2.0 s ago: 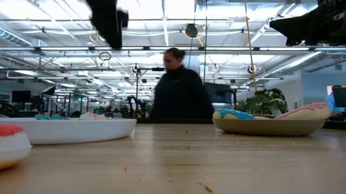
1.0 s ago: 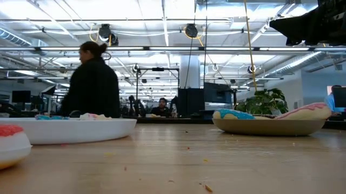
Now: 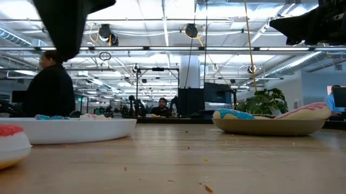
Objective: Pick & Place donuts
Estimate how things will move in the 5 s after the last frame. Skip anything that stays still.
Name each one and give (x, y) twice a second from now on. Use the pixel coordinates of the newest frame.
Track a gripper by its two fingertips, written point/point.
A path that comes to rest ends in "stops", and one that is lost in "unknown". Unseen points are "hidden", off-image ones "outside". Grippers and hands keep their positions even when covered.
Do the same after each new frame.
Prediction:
red and white frosted donut: (3, 147) (3, 147) (3, 147) (4, 147) hidden hidden hidden (51, 68) (49, 119) (51, 126) (55, 127)
robot's left gripper: (74, 54)/outside (27, 117)/outside (36, 153)/outside (20, 159)/outside (23, 105)/outside outside outside (66, 79)/(49, 72) (59, 130)/(42, 131) (64, 130)/(45, 133) (56, 121)/(21, 121)

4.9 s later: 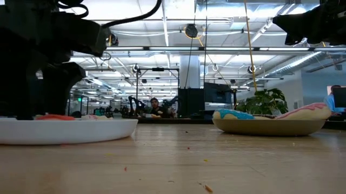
robot's left gripper: (62, 123)/(30, 125) (61, 75)/(41, 56) outside outside outside (79, 14)/(79, 14) (84, 30)/(84, 30) (88, 49)/(88, 49) (90, 55)/(90, 55) stops
robot's right gripper: (277, 22)/(277, 22) (277, 22)/(277, 22) (276, 21)/(276, 21) (272, 19)/(272, 19) (269, 20)/(269, 20) (258, 30)/(258, 30) (259, 27)/(259, 27) (264, 43)/(264, 43) (262, 47)/(262, 47) (260, 57)/(260, 57) (260, 56)/(260, 56)

